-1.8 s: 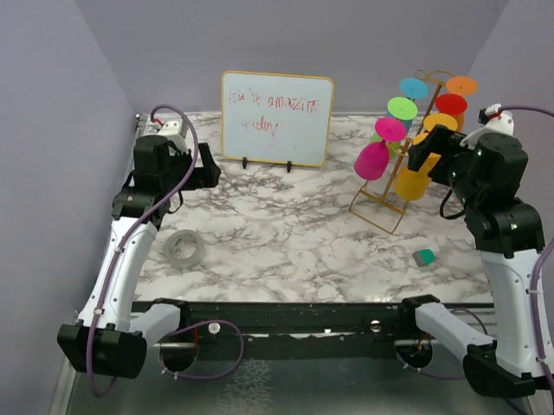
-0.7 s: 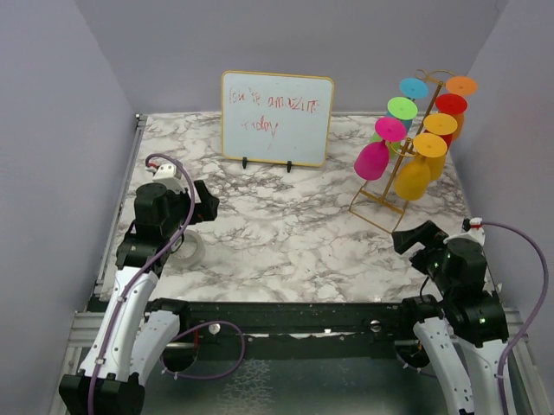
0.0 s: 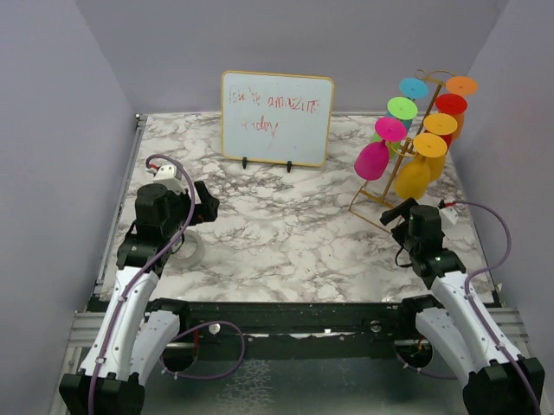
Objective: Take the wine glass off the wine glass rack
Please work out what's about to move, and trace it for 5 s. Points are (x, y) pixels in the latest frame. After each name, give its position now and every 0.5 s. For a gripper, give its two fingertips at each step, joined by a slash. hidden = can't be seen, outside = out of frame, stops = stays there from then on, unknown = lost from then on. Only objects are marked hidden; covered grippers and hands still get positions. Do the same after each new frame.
gold wire glass rack: (404, 157) (404, 157) (402, 156) (395, 155) (385, 154) (374, 155) (369, 154) stops
yellow wine glass: (417, 169) (418, 166) (414, 166) (403, 167) (387, 167) (369, 166) (358, 163) stops
yellow wine glass: (433, 150) (435, 147) (433, 147) (425, 149) (411, 151) (395, 153) (386, 151) stops
pink wine glass: (377, 151) (377, 151) (374, 150) (366, 146) (354, 142) (340, 139) (333, 134) stops
green wine glass: (390, 131) (390, 131) (389, 131) (383, 129) (374, 126) (363, 125) (358, 122) stops
blue wine glass: (403, 112) (403, 112) (402, 111) (398, 110) (393, 110) (385, 112) (381, 111) stops
red wine glass: (442, 129) (444, 126) (441, 126) (435, 129) (426, 132) (415, 137) (408, 137) stops
orange wine glass: (453, 111) (455, 108) (454, 109) (450, 113) (445, 119) (437, 124) (432, 126) stops
robot's right gripper: (387, 213)/(406, 235) (390, 208)/(408, 228) (377, 205)/(393, 219) (365, 210)/(379, 220) (351, 212)/(364, 220) (331, 213)/(344, 220) (323, 208)/(335, 216) (329, 211)/(342, 220) (347, 215)/(360, 227) (367, 181)/(382, 192) (368, 153)/(378, 165)

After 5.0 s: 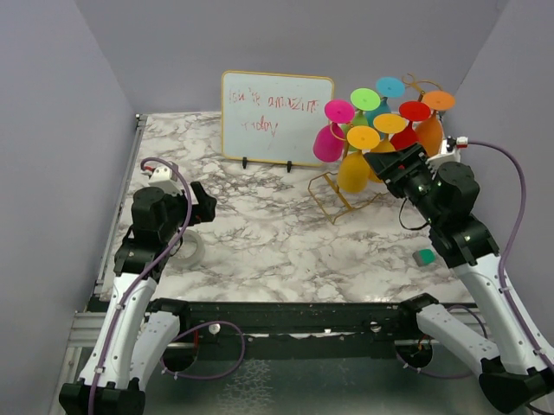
yellow wine glass: (357, 162) (357, 162) (357, 162) (357, 161) (357, 161) (360, 158) (362, 156) (363, 156) (364, 156) (365, 161) (356, 182)
robot's right gripper: (368, 154)/(378, 166) (370, 140)/(377, 150) (372, 141)/(376, 148) (373, 139)/(375, 145) (372, 141)/(374, 145) (373, 142)/(374, 143) (377, 149)/(377, 149) (380, 147)/(380, 148) (385, 149)/(385, 149) (383, 153)/(383, 153) (367, 180)/(367, 180)

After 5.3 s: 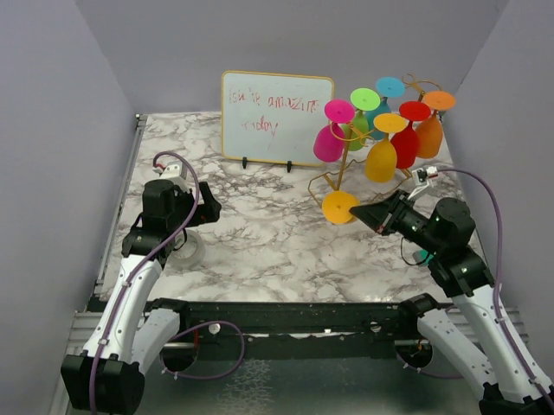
yellow wine glass: (341, 207) (350, 216) (345, 220) (336, 222) (327, 225) (320, 226) (321, 225) (321, 226) (312, 225) (301, 222) (291, 220)
robot's left gripper: (191, 208)/(220, 205) (197, 206)/(225, 204) (200, 200)/(228, 200) (216, 200)/(238, 202) (242, 212)/(253, 214) (289, 235)/(298, 243) (310, 240)/(321, 250) (314, 241)/(322, 249) (321, 242)/(321, 242) (311, 247)/(311, 247) (290, 258)/(290, 258)
robot's right gripper: (352, 209)/(352, 209) (358, 223)/(358, 223) (350, 213)/(350, 213) (348, 226)/(348, 226) (346, 234)/(346, 234) (338, 230)/(338, 230) (340, 232)/(340, 232) (340, 234)/(340, 234) (338, 234)/(338, 234) (341, 239)/(342, 228) (354, 213)/(362, 198)

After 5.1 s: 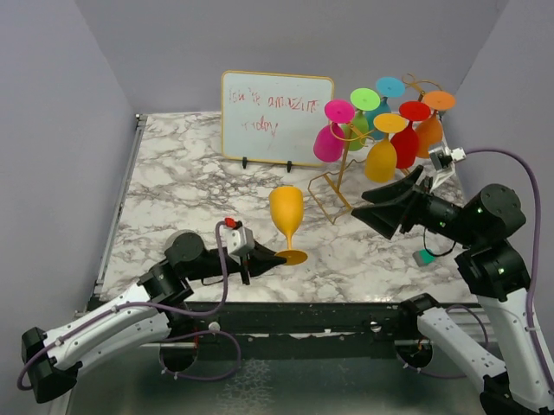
yellow wine glass: (288, 220) (282, 224) (293, 238) (304, 247) (308, 249) (311, 250) (313, 240) (307, 225) (290, 212) (268, 195) (242, 182)
robot's left gripper: (287, 259)/(287, 259) (274, 266)/(274, 266) (276, 283)/(276, 283) (282, 289)/(282, 289) (284, 291)/(284, 291) (286, 287)/(286, 287) (288, 256)/(281, 298) (236, 222)/(261, 246) (199, 222)/(232, 225) (201, 223)/(235, 225) (169, 220)/(200, 211)
robot's right gripper: (353, 207)/(362, 192) (342, 195)/(350, 185) (336, 207)/(334, 196) (337, 218)/(330, 208) (332, 226)/(325, 220) (326, 228)/(325, 228) (326, 227)/(326, 227) (325, 208)/(326, 207) (277, 215)/(277, 215) (259, 188)/(259, 188) (229, 174)/(229, 174)

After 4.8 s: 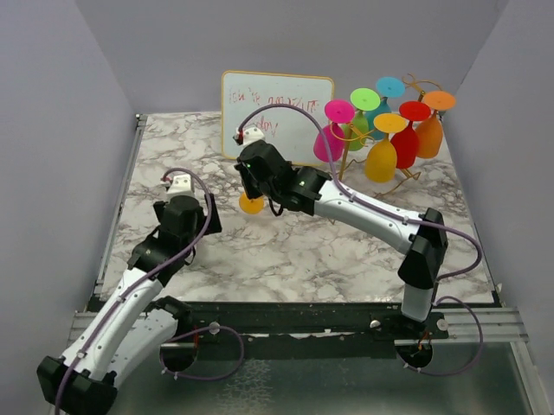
yellow wine glass: (252, 183) (227, 181) (228, 188) stops
robot's left gripper: (183, 218)/(215, 214) (153, 222)/(183, 209) (141, 223)/(171, 207) (141, 223)/(170, 206) (142, 222)/(172, 206) (145, 221)/(175, 206) (148, 220)/(178, 205) stops
robot's right gripper: (244, 182)/(244, 181) (218, 178)/(219, 177) (213, 189)/(219, 185) (204, 184)/(218, 176) (256, 198)/(271, 192) (326, 221)/(342, 224) (349, 213)/(369, 216) (371, 211)/(390, 217) (375, 195)/(392, 202) (385, 156)/(401, 165) (392, 128)/(405, 142)

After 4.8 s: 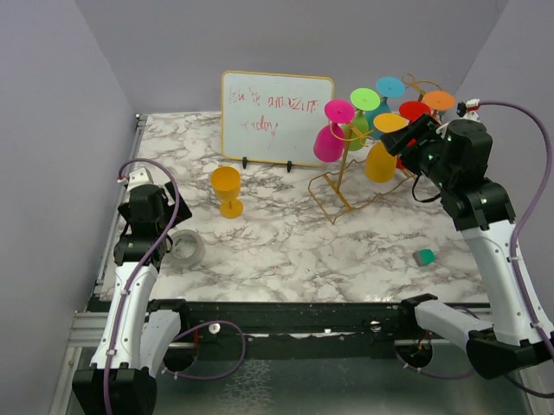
yellow wine glass: (383, 150) (383, 150) (383, 150) (383, 150) (389, 148) (392, 145) (397, 149) (393, 163) (369, 192) (343, 215) (334, 228)
robot's left gripper: (150, 218)/(180, 204) (150, 218)/(180, 204) (150, 218)/(180, 204) (150, 218)/(180, 204) (150, 218)/(180, 204) (150, 218)/(180, 204) (150, 218)/(180, 204) (151, 217)/(181, 203) (198, 207)/(222, 201) (258, 226)/(270, 229) (315, 249)/(325, 257)
robot's right gripper: (385, 135)/(400, 147) (396, 123)/(406, 137) (394, 130)/(400, 140) (396, 124)/(400, 131) (398, 128)/(399, 130) (405, 128)/(405, 128) (414, 132)/(414, 132) (414, 145)/(414, 145) (379, 181)/(379, 181) (354, 211)/(354, 211) (348, 224)/(348, 224)

